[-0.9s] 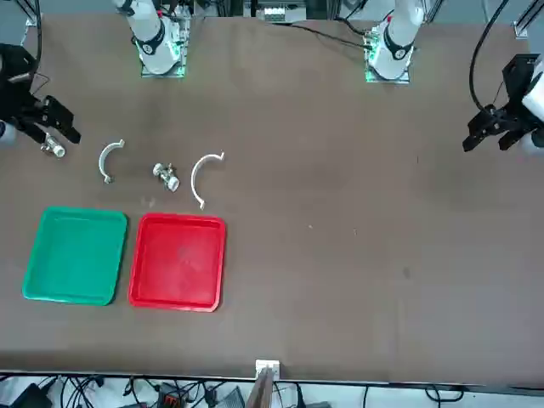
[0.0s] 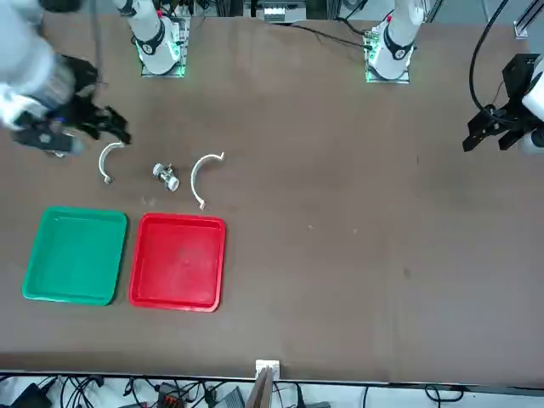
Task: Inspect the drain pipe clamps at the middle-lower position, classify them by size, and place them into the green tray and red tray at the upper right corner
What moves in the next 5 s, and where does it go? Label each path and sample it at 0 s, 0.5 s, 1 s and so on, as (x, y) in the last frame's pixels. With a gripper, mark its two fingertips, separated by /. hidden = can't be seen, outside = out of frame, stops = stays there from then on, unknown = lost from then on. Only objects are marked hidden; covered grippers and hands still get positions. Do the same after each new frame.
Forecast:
large white curved pipe clamp: (206, 179) (206, 179) (206, 179) (206, 179) (206, 179) (207, 181) (194, 201) (185, 221) (180, 240) (175, 259) (173, 264)
left gripper: (128, 142)/(97, 138) (158, 150)/(136, 146) (187, 158)/(174, 155) (209, 163)/(195, 165) (208, 165)/(194, 169) (204, 167)/(198, 171) (189, 184)/(184, 188) (179, 204)/(173, 207) (172, 226)/(167, 230) (165, 248)/(160, 252) (135, 224)/(130, 228)

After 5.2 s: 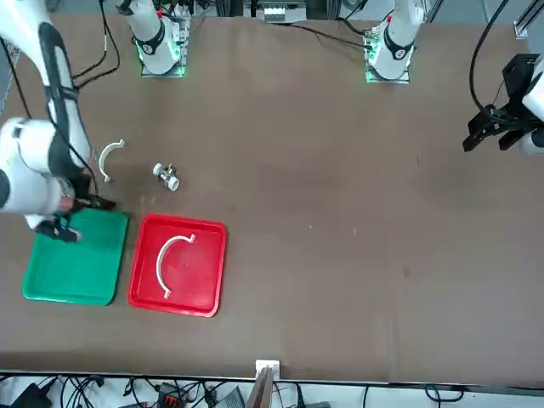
small white curved pipe clamp: (110, 160) (110, 160) (110, 160) (110, 160) (111, 161) (107, 166) (95, 197) (82, 228) (76, 244) stops
left gripper: (116, 204)/(110, 208) (109, 166)/(105, 170) (111, 156)/(107, 161) (113, 156)/(107, 162) (110, 157)/(105, 162) (104, 161)/(99, 167) (90, 193)/(86, 198) (77, 224)/(72, 228) (66, 232)/(61, 237) (58, 218)/(53, 223) (50, 203)/(45, 208)

